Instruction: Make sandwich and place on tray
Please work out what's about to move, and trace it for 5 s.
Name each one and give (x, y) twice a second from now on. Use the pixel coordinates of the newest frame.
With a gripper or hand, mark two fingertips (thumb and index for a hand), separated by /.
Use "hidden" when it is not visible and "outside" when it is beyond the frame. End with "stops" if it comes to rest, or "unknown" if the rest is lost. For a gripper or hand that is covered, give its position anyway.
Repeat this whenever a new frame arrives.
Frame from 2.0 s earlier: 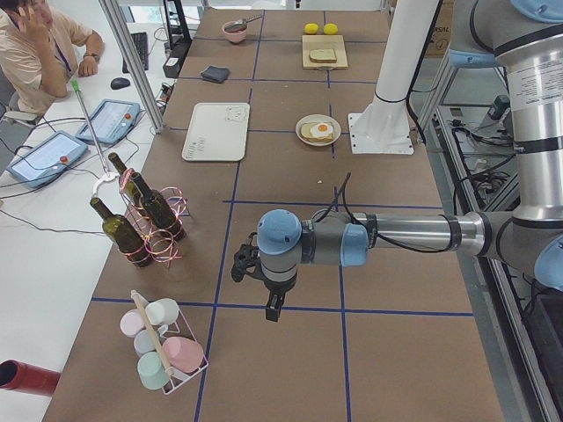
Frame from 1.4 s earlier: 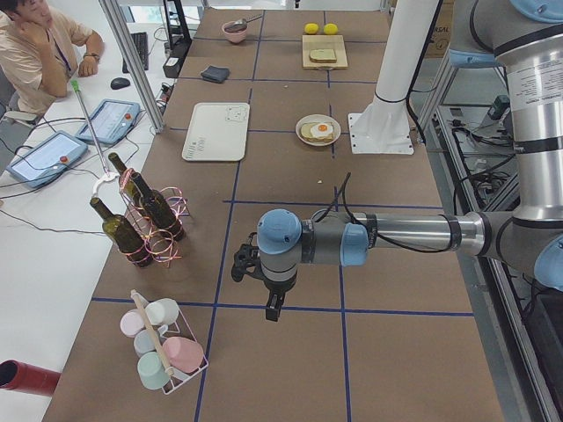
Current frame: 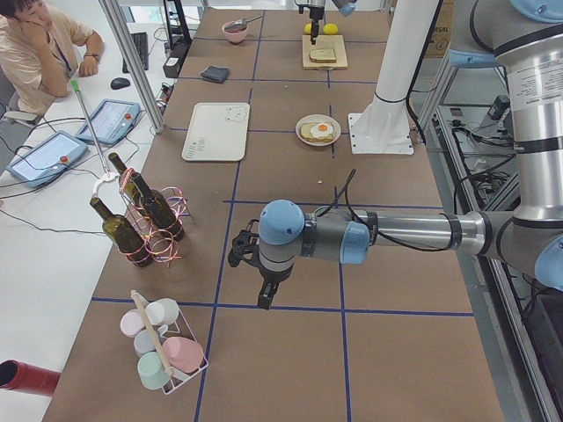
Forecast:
plain bread slice: (323, 55) (323, 55) (323, 55) (323, 56) (322, 58) (318, 65) (309, 82) (312, 102) (322, 122) (321, 125) (318, 126)
robot's right gripper: (314, 44)/(313, 40) (317, 49)/(316, 47) (318, 52)/(318, 49) (319, 52)/(318, 51) (321, 52)/(321, 51) (314, 55)/(314, 55) (301, 71)/(300, 71) (310, 101)/(310, 101) (318, 115)/(318, 115) (313, 118)/(313, 117) (307, 113)/(306, 111)

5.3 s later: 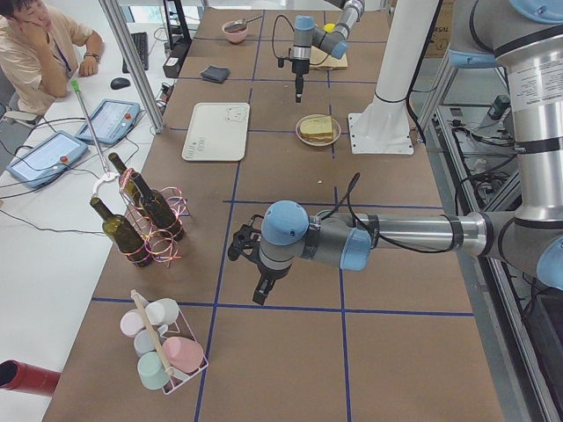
plain bread slice: (317, 127) (317, 127) (317, 127) (317, 127) hidden hidden (317, 127) (314, 123) (311, 117) (271, 115) (228, 113)
round white plate: (318, 130) (318, 130) (318, 130) (318, 130) (318, 130) (318, 130) (318, 130) (315, 126) (312, 121) (272, 119) (230, 117)
bread slice with fried egg: (318, 131) (318, 131) (318, 131) (318, 131) hidden hidden (318, 131) (315, 127) (312, 122) (272, 120) (230, 118)
human hand on the right: (78, 69)/(81, 76) (78, 69)/(81, 76) (78, 69)/(81, 76) (78, 69)/(81, 76) (78, 69)/(80, 76) (76, 69)/(79, 75) (65, 63)/(69, 70) (52, 48)/(53, 51) (40, 30)/(35, 26) (33, 24)/(28, 19) (28, 20)/(22, 14)
robot's left gripper: (261, 296)/(275, 268) (225, 261)/(248, 239) (234, 217)/(257, 198) (271, 176)/(283, 154) (298, 160)/(300, 139) (306, 155)/(305, 140) (314, 154)/(314, 142) (316, 147)/(316, 146) (314, 137)/(314, 136) (275, 129)/(275, 128) (226, 128)/(226, 127)
robot's right gripper: (298, 102)/(298, 98) (277, 75)/(276, 67) (276, 37)/(271, 29) (295, 14)/(292, 6) (304, 10)/(302, 2) stops

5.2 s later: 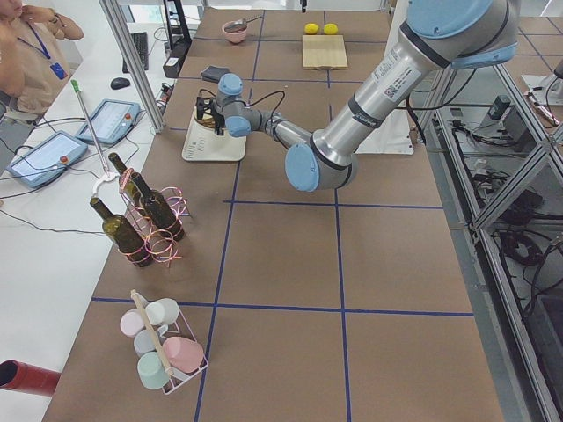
plain bread slice: (212, 113) (212, 118) (212, 122) stops
round white plate: (214, 116) (214, 121) (215, 126) stops
bread slice with fried egg: (214, 117) (214, 122) (215, 127) stops
human hand on the right: (26, 18)/(20, 12) (25, 15)/(20, 10) (25, 12)/(20, 7) (37, 24)/(34, 22) (55, 43)/(55, 45) (73, 62)/(75, 68) (78, 67)/(81, 73) stops
robot's left gripper: (217, 132)/(217, 132) (214, 137)/(214, 137) (213, 139)/(215, 128) (218, 142)/(224, 123) (211, 173)/(226, 156) (233, 260)/(251, 237) (279, 314)/(288, 283) (289, 320)/(296, 289) stops

